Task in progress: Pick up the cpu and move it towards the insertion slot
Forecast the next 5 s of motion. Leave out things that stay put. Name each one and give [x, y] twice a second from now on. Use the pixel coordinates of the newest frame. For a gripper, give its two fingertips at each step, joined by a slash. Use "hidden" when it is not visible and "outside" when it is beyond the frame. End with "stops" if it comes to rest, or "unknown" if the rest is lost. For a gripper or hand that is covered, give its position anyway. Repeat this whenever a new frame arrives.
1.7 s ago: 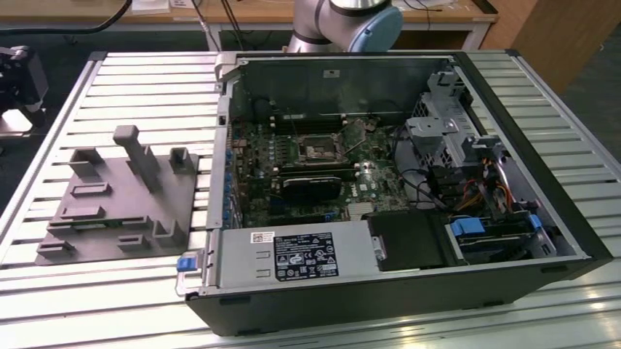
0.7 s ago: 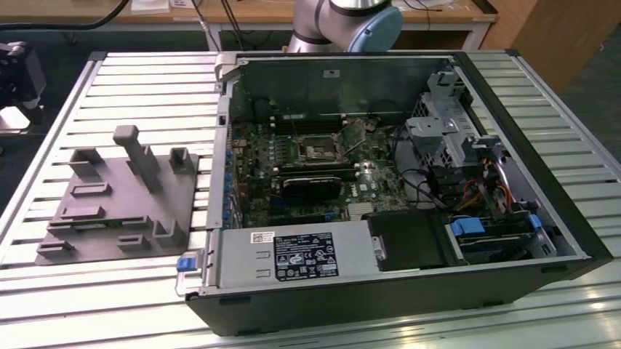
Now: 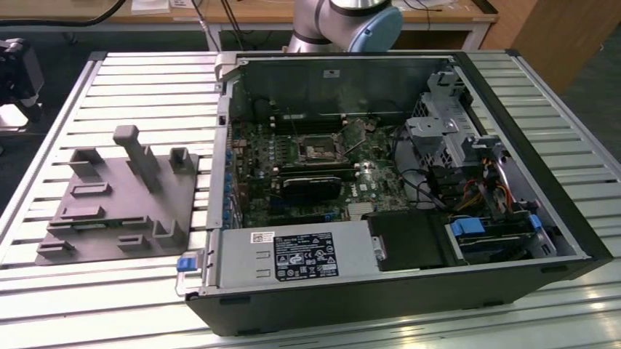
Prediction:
square silver CPU chip: [8, 117] [7, 117] [6, 116] [5, 114] [3, 112] [0, 108] [0, 107] [0, 106] [0, 105] [0, 100] [0, 94]
gripper: [36, 120]/outside [35, 119]/outside [35, 119]/outside [34, 118]/outside [31, 115]/outside [27, 110]/outside [26, 108]/outside [26, 108]/outside [26, 108]/outside [19, 99]/outside [18, 93]/outside

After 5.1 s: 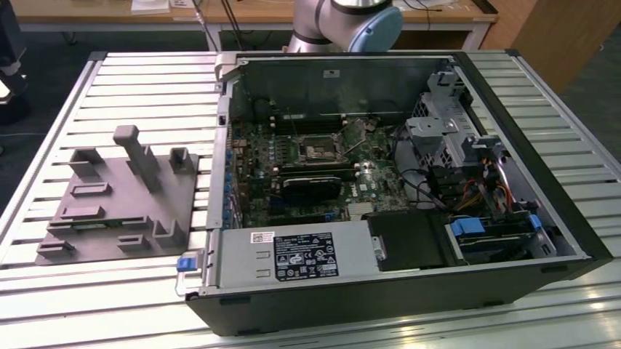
square silver CPU chip: [0, 93] [9, 90] [18, 88] [30, 88] [42, 87] [54, 87] [66, 86] [77, 85] [88, 83] [99, 82] [110, 81]
gripper: [19, 92]/outside [33, 92]/outside [47, 91]/[6, 92] [59, 91]/[18, 92] [70, 91]/[29, 91] [82, 90]/[41, 91] [93, 89]/[53, 90] [103, 89]/[63, 90] [114, 88]/[74, 89] [125, 87]/[85, 88] [135, 87]/[96, 87]

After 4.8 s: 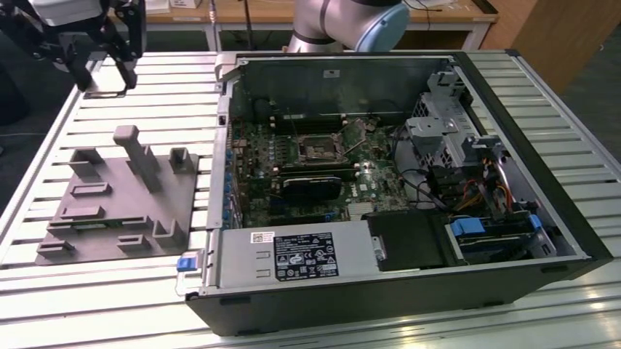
square silver CPU chip: [106, 81] [115, 81] [125, 81] [134, 80] [141, 79] [148, 79] [155, 78] [161, 78] [168, 76] [175, 75] [182, 74]
gripper: [131, 87]/[92, 88] [140, 86]/[102, 87] [150, 85]/[111, 86] [158, 85]/[119, 85] [164, 84]/[126, 85] [170, 83]/[133, 84] [177, 82]/[140, 83] [183, 82]/[146, 82] [190, 81]/[153, 81] [197, 80]/[161, 80] [203, 78]/[167, 78]

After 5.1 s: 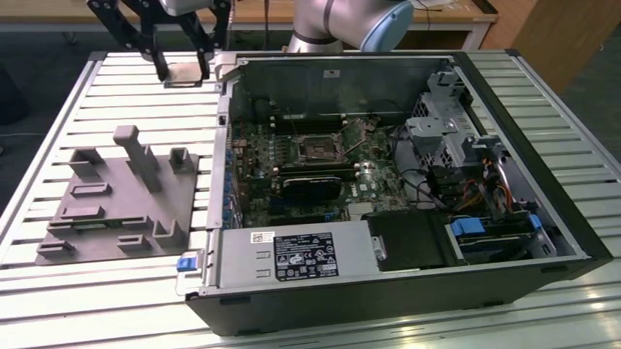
square silver CPU chip: [183, 74] [192, 72] [202, 70] [213, 68] [223, 65] [234, 63] [244, 61] [253, 59] [263, 58] [272, 56] [280, 55]
gripper: [205, 78]/[169, 78] [214, 76]/[178, 76] [223, 74]/[187, 75] [233, 71]/[198, 72] [244, 69]/[210, 69] [255, 66]/[221, 67] [263, 64]/[230, 64] [272, 62]/[239, 63] [281, 60]/[248, 61] [289, 59]/[257, 59] [296, 58]/[264, 58]

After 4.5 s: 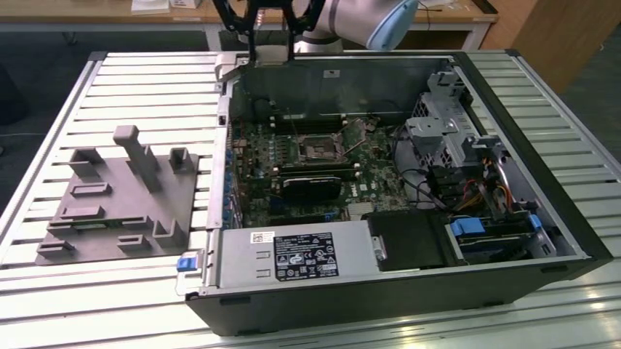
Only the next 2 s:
square silver CPU chip: [272, 56] [280, 55] [289, 54] [298, 52] [303, 51]
gripper: [289, 59]/[257, 59] [296, 58]/[264, 58] [303, 56]/[272, 57] [312, 55]/[281, 55] [326, 55]/[295, 55]

